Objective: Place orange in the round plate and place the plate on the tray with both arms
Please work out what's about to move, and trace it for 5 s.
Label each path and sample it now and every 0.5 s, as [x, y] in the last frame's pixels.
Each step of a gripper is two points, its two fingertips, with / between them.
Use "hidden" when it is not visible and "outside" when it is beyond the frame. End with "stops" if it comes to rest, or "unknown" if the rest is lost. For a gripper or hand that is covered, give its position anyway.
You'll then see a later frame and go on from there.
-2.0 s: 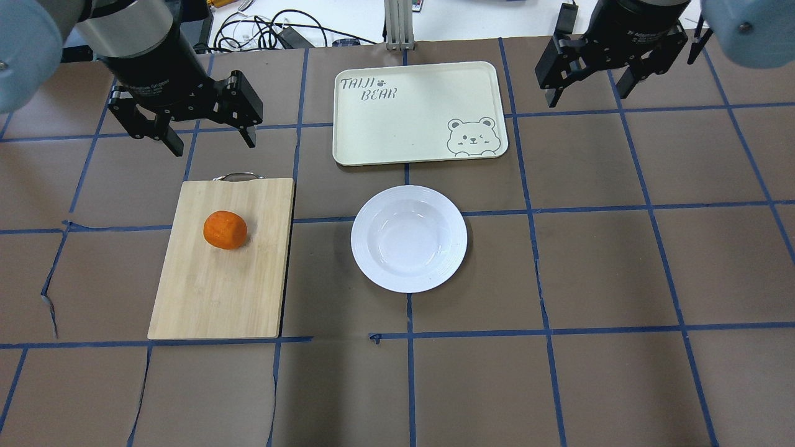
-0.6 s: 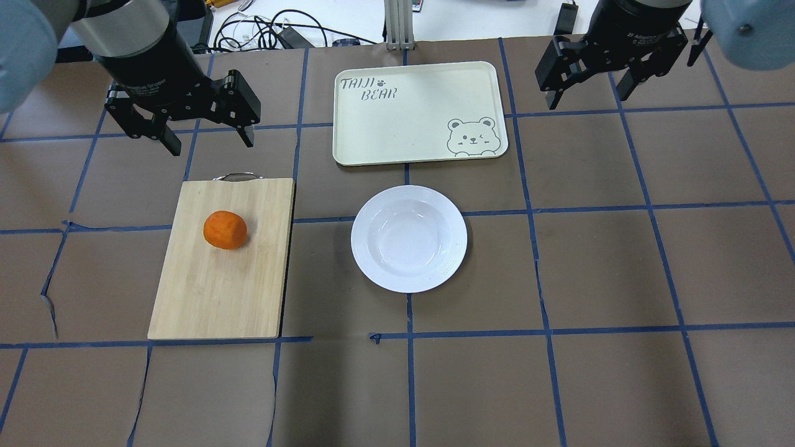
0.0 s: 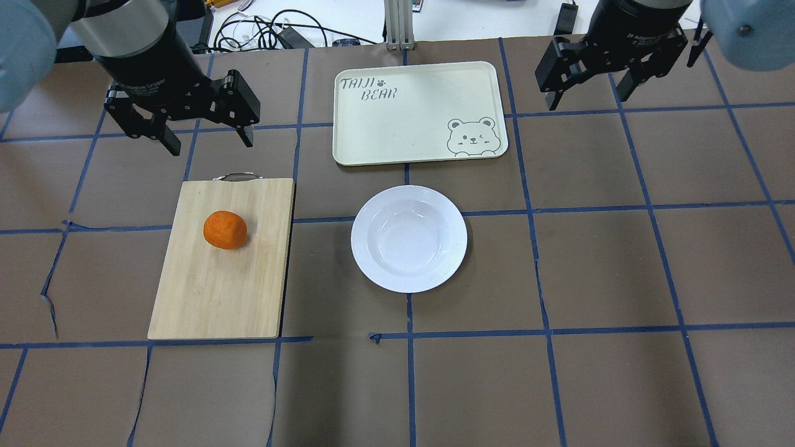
orange: [225, 230] [225, 230] [225, 230] [225, 230] [225, 230] [225, 230] [245, 221] [268, 212] [341, 223] [396, 235] [407, 236]
robot's left gripper: [181, 152]/[248, 143] [182, 152]/[249, 144] [182, 156]/[249, 147] [193, 199]/[250, 190] [196, 223]/[243, 221] [200, 231]/[244, 236] [211, 231]/[243, 233] [257, 215]/[291, 214] [345, 234]/[379, 228] [388, 247]/[420, 237] [376, 221]/[420, 206]
robot's right gripper: [552, 105]/[616, 97] [552, 106]/[616, 98] [552, 110]/[616, 102] [552, 112]/[616, 104] [552, 112]/[616, 104] [551, 112]/[616, 104] [550, 120]/[615, 112] [551, 122]/[615, 115] [551, 123]/[615, 115] [552, 121]/[616, 113] [555, 112]/[620, 106]

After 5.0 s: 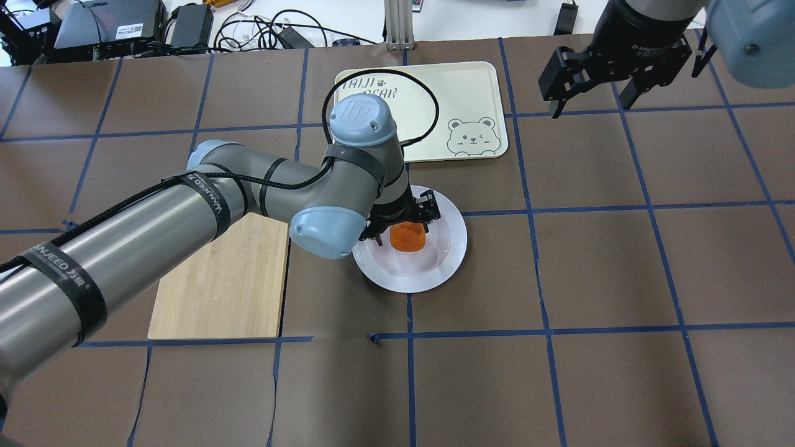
orange: [407, 236] [407, 238] [407, 238] [407, 238] [407, 238] [407, 238] [407, 238] [404, 240] [405, 200] [406, 157] [413, 97]
white round plate: [409, 238] [409, 238] [409, 238] [409, 238] [409, 238] [409, 238] [409, 238] [405, 238] [408, 196] [411, 151] [418, 97]
robot's left gripper: [379, 227]/[423, 213] [316, 174]/[365, 160] [249, 139]/[305, 125] [209, 133]/[273, 124] [205, 155]/[269, 146] [186, 142]/[252, 134] stops
robot's right gripper: [556, 112]/[620, 105] [519, 137]/[574, 139] [469, 171]/[514, 182] [445, 205]/[483, 218] [435, 216]/[472, 229] [429, 224]/[465, 235] [427, 229]/[462, 241] [432, 235]/[450, 241] [439, 219]/[442, 220] [440, 154]/[443, 155] [450, 103]/[452, 104]

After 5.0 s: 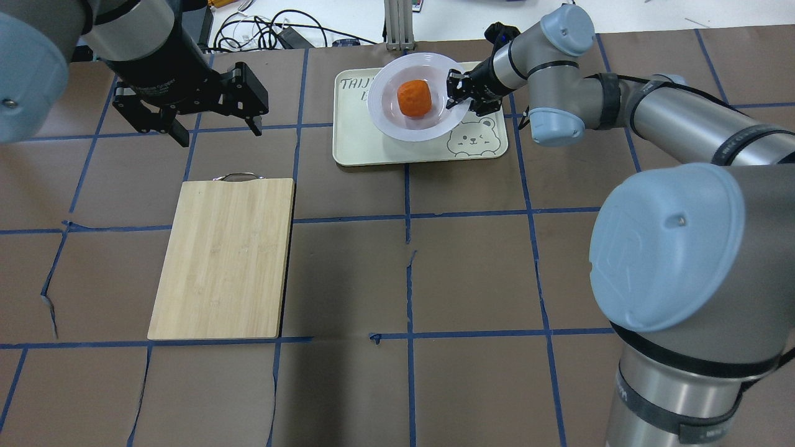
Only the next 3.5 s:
robot's right gripper: [450, 104]/[452, 106] [449, 100]/[451, 102] [458, 94]/[480, 103] [513, 77]/[557, 74] [545, 69]/[603, 62] [563, 79]/[631, 73] [552, 76]/[618, 73] [558, 79]/[626, 76]

